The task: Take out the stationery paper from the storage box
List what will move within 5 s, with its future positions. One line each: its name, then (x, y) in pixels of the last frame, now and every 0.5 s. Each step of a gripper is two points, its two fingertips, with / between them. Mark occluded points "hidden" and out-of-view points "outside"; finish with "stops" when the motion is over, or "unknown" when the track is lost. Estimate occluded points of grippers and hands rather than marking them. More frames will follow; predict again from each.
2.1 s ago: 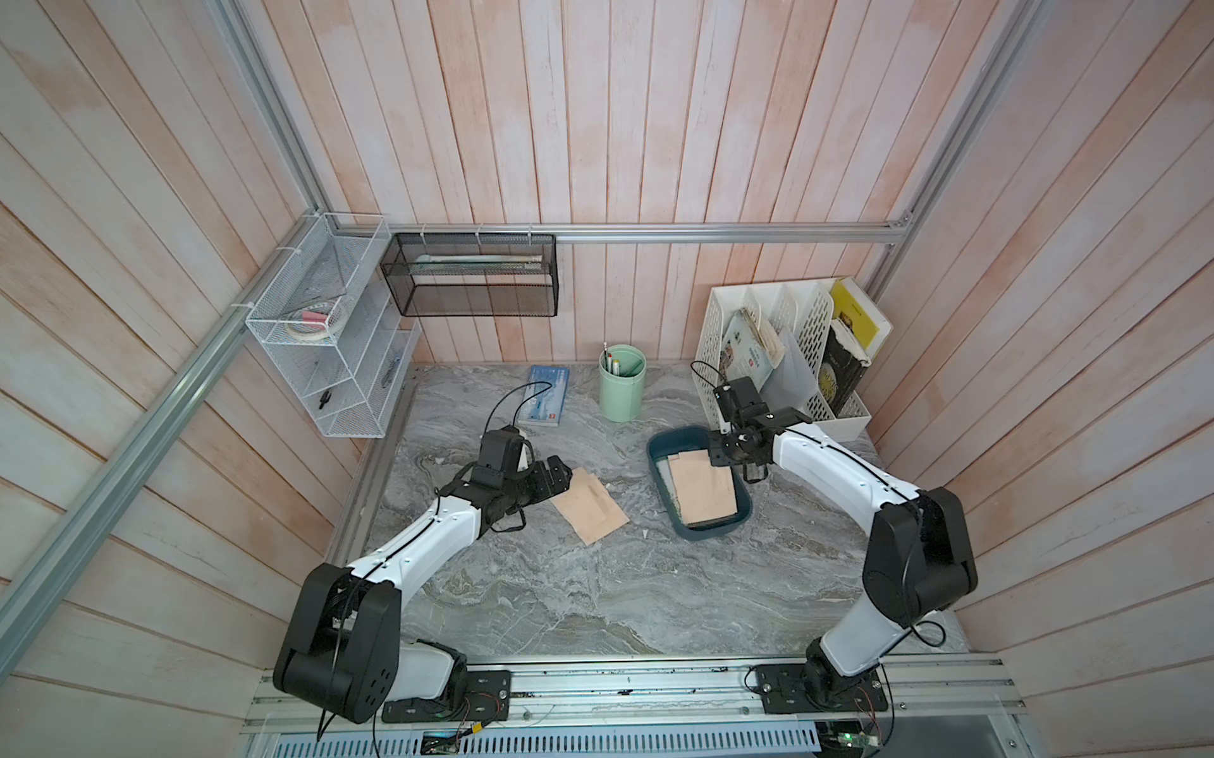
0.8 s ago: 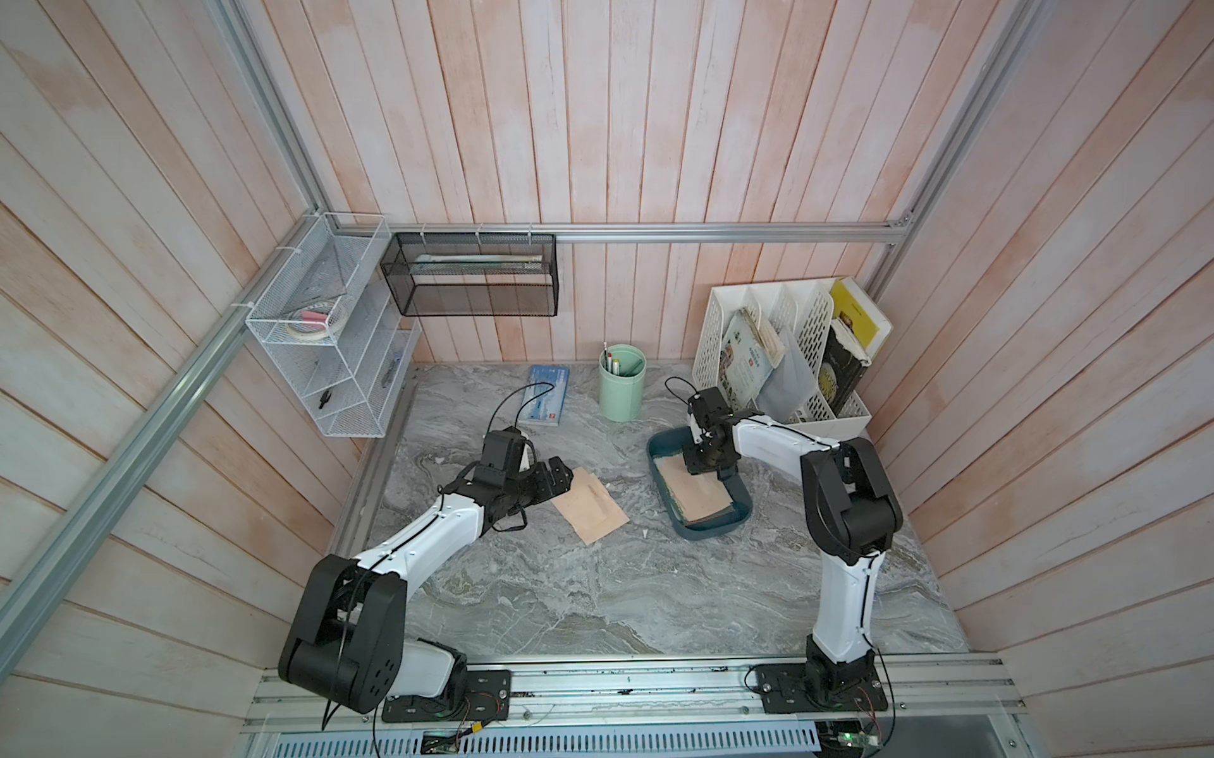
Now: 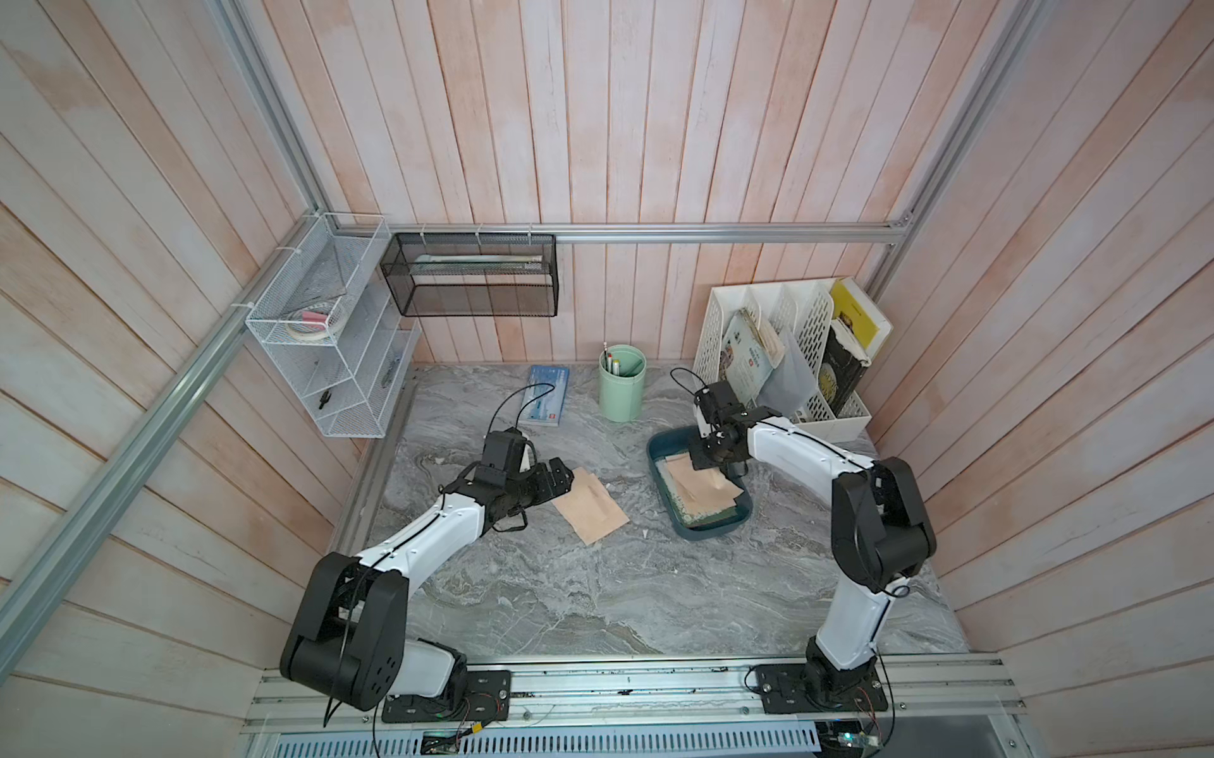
tan stationery paper: (702, 481) (696, 449) (666, 464) (655, 466) (646, 470) (649, 475) (656, 478) (633, 472) (597, 481) (580, 501) (579, 508)
robot's left gripper: (535, 493)/(573, 476) (585, 461)/(609, 448) (617, 463)/(637, 451) (629, 456)/(632, 454) (624, 455)/(624, 455) (634, 465)/(634, 465) (636, 460)/(636, 460) (634, 462)/(634, 462) (563, 464)/(563, 464) (557, 490)/(562, 488) (533, 497)/(560, 486)
robot's right gripper: (703, 456)/(704, 456) (699, 417)/(699, 417) (662, 431)/(663, 431) (652, 432)/(652, 432) (650, 437)/(678, 428) (661, 440)/(667, 428) (657, 453)/(658, 450) (659, 453)/(661, 449) (678, 443)/(698, 439) (700, 460)/(724, 458) (695, 467)/(719, 464)

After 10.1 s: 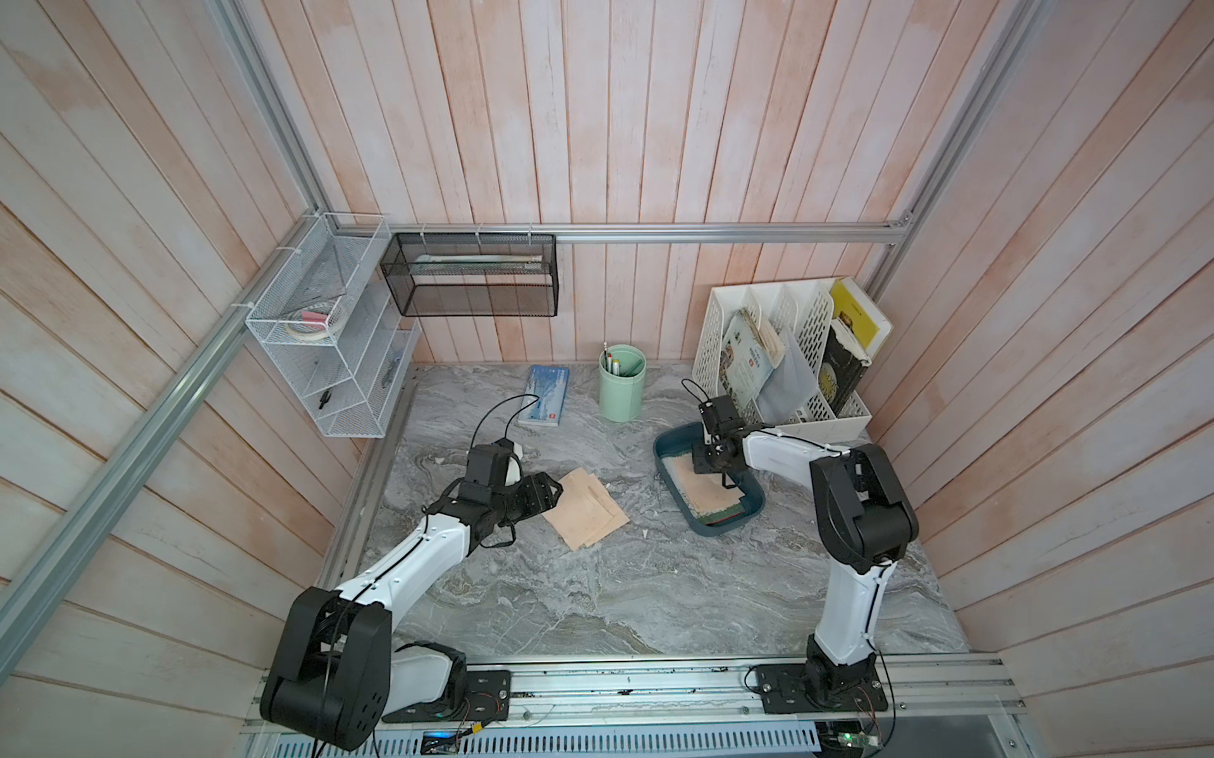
teal storage box: (709, 478) (709, 478) (709, 478) (715, 479) (719, 481) (721, 481) (721, 481) (721, 481) (731, 481) stops
tan stationery paper: (702, 483) (706, 487) (706, 487) (711, 489) (714, 489) (715, 489) (717, 487) (717, 487) (726, 489) stops
robot's right gripper: (707, 462)/(707, 462) (712, 436)/(712, 436) (696, 458)/(720, 456) (697, 465)/(723, 463) (705, 463)/(717, 463) (711, 463)/(712, 463) (717, 444)/(717, 444) (709, 459)/(730, 458) (708, 468)/(738, 467) (712, 470)/(736, 469) (722, 466)/(722, 466)

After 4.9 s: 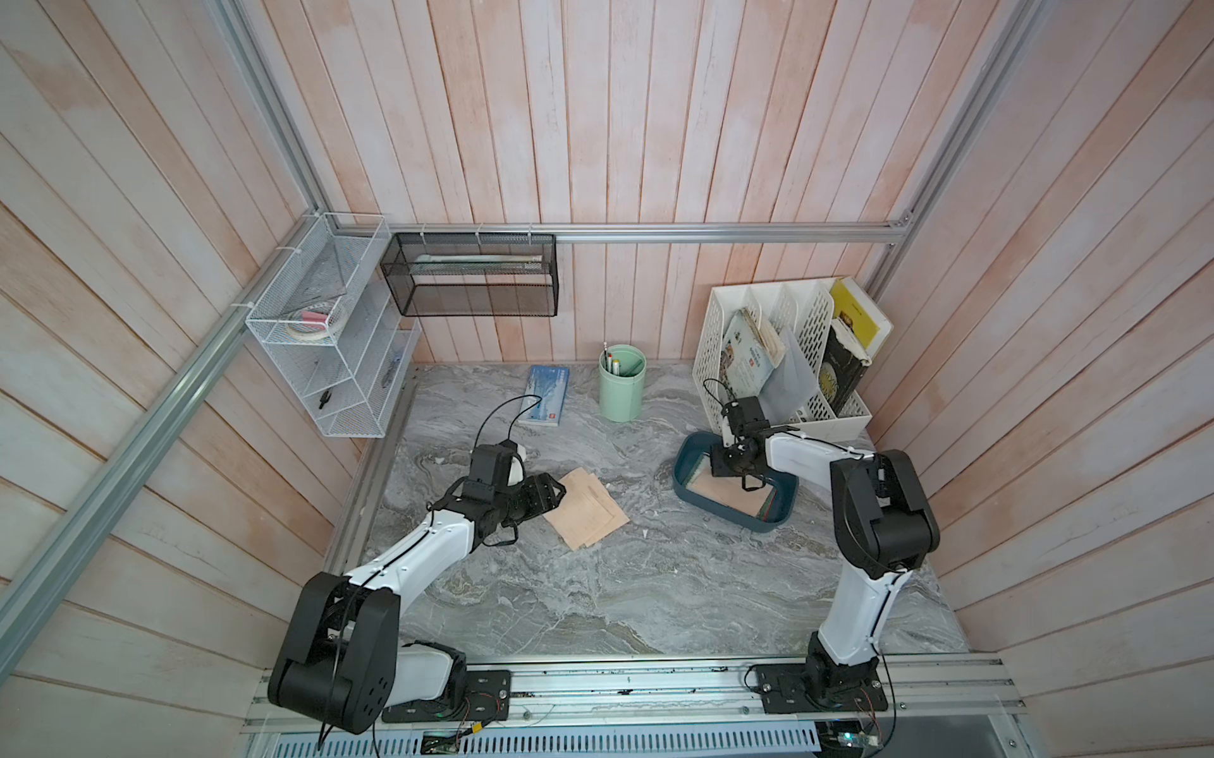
teal storage box: (734, 481) (734, 481) (728, 498) (696, 490) (689, 487) (687, 490) (686, 496) (668, 508) stops
tan stationery paper: (730, 487) (733, 489) (728, 507) (702, 500) (696, 496) (694, 500) (689, 506) (671, 521) stops
robot's left gripper: (539, 503)/(565, 491) (541, 502)/(567, 491) (554, 494)/(580, 483) (553, 496)/(580, 486) (550, 499)/(577, 489) (590, 507)/(602, 503) (634, 485)/(636, 485) (655, 459)/(656, 459) (637, 430)/(639, 429) (578, 472)/(595, 468) (564, 508)/(584, 501)
robot's right gripper: (721, 467)/(722, 467) (731, 456)/(732, 456) (721, 512)/(724, 512) (650, 443)/(652, 442) (717, 445)/(719, 445) (734, 466)/(737, 466) (734, 476)/(737, 476) (715, 498)/(718, 498) (712, 485)/(716, 486) (661, 450)/(665, 450) (645, 468)/(647, 468)

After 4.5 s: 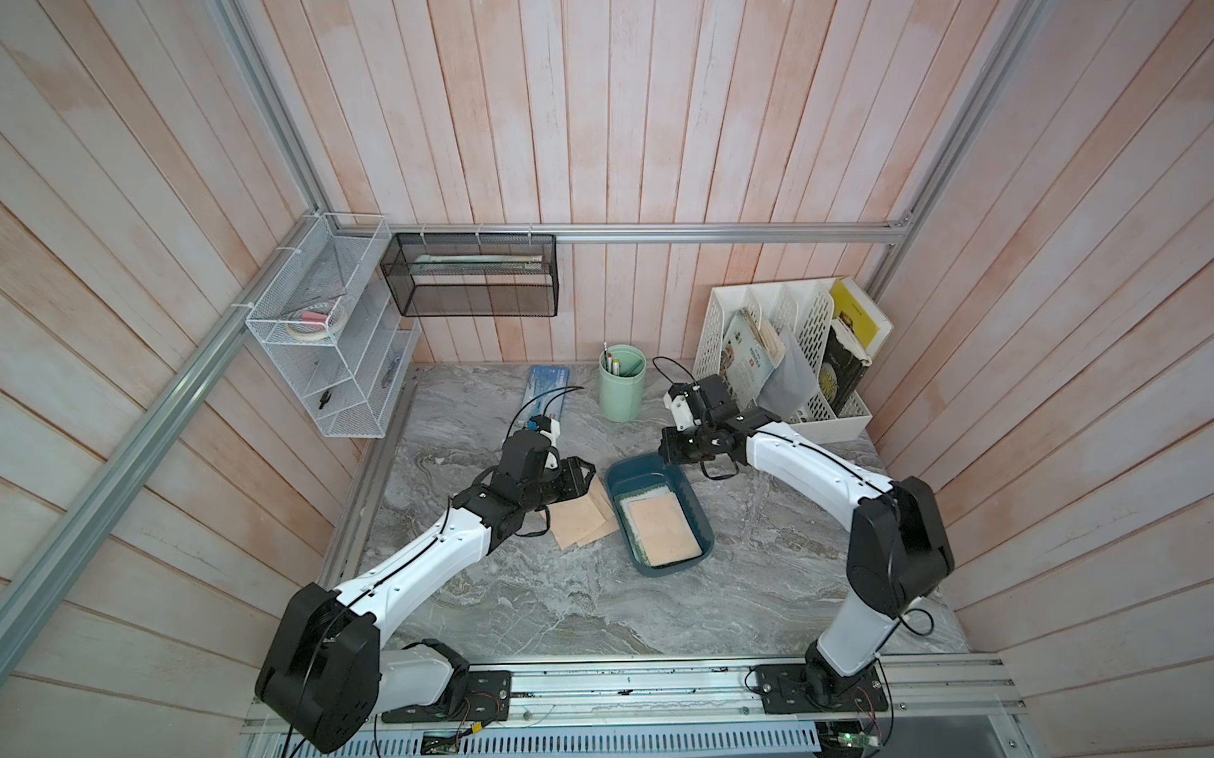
teal storage box: (658, 514) (662, 504) (668, 493) stops
tan stationery paper: (662, 529) (663, 519) (666, 510) (666, 510) (666, 510) (666, 509) (668, 506) (669, 506) (675, 504) stops
robot's left gripper: (576, 474)/(594, 470) (564, 507)/(584, 501) (566, 507)/(585, 501) (571, 508)/(590, 502) (577, 514)/(596, 508) stops
robot's right gripper: (659, 451)/(662, 451) (646, 468)/(648, 468) (677, 446)/(679, 446) (657, 456)/(676, 455) (655, 484)/(688, 483) (658, 497)/(693, 498) (658, 498)/(687, 499) (672, 495)/(679, 495) (678, 493)/(684, 493) (680, 493)/(686, 493) (681, 481)/(681, 481)

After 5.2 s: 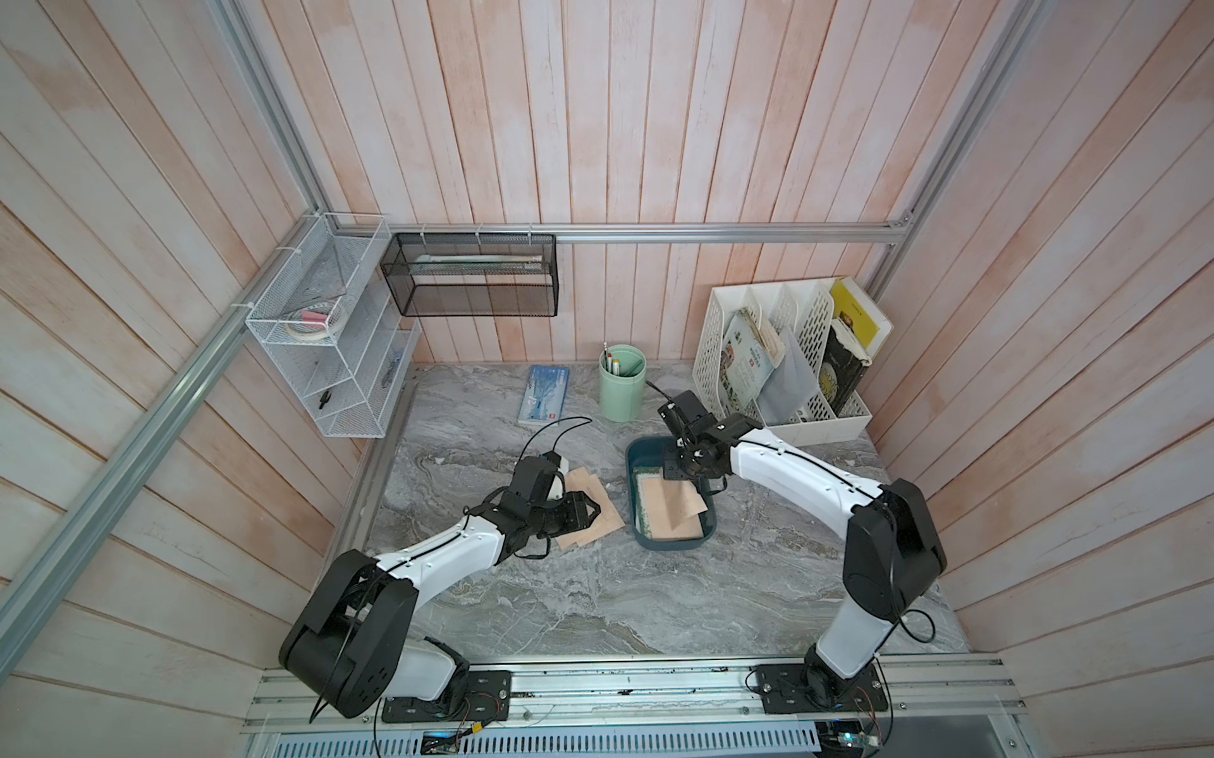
tan stationery paper: (683, 496) (666, 462) (643, 456) (637, 458) (622, 461) (590, 466) (590, 481) (590, 497) (590, 512) stops
robot's left gripper: (581, 515)/(600, 510) (597, 490)/(613, 487) (607, 471)/(622, 473) (623, 471)/(628, 472) (618, 466)/(619, 467) (582, 473)/(583, 473) (581, 486)/(581, 486) (579, 497)/(580, 497) (550, 507)/(580, 501) (545, 508)/(576, 502) (577, 489)/(602, 486)
robot's right gripper: (679, 467)/(680, 467) (665, 441)/(666, 441) (642, 434)/(642, 434) (637, 434)/(638, 434) (641, 437)/(646, 436) (651, 448)/(670, 448) (663, 488)/(689, 486) (664, 496)/(690, 493) (665, 495)/(683, 493) (676, 493)/(679, 493) (681, 462)/(684, 462)

